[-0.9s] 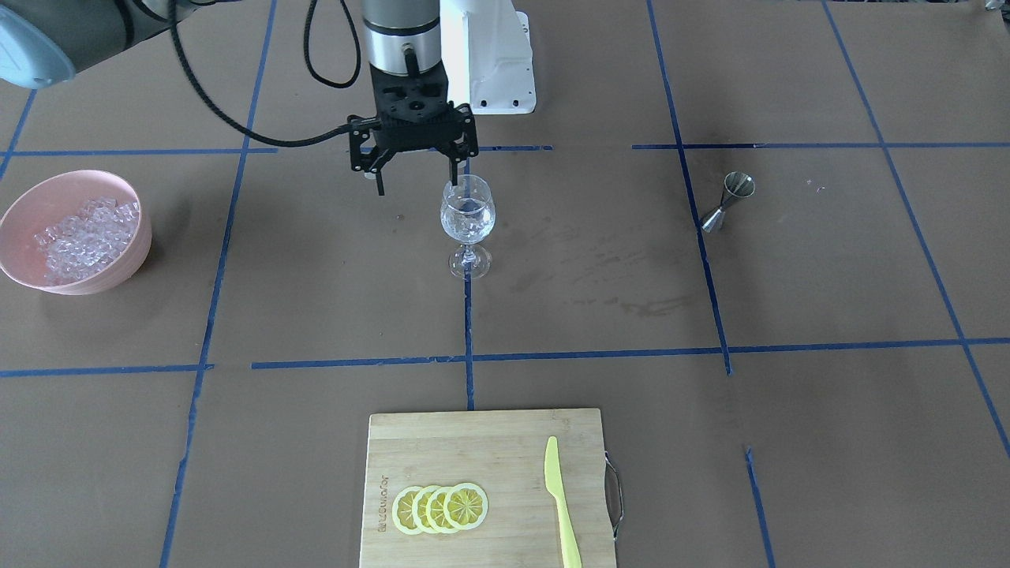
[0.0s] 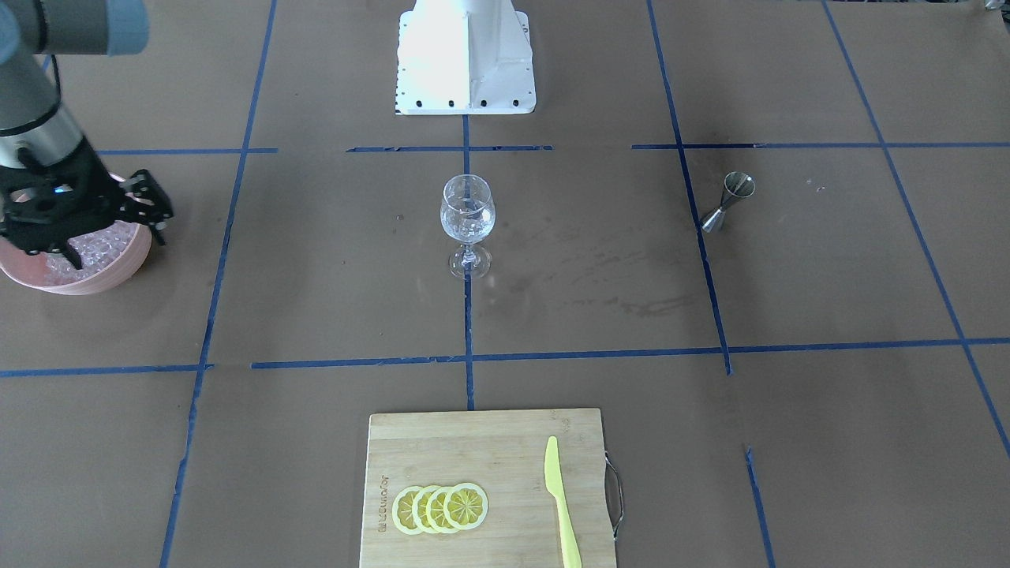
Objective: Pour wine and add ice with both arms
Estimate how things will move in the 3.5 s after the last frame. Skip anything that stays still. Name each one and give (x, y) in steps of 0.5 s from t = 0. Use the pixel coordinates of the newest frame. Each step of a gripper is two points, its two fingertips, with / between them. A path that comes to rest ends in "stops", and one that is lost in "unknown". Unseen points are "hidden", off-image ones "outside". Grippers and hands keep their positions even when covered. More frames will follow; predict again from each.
robot's right gripper: (154, 251)/(78, 274) outside outside outside outside outside stops

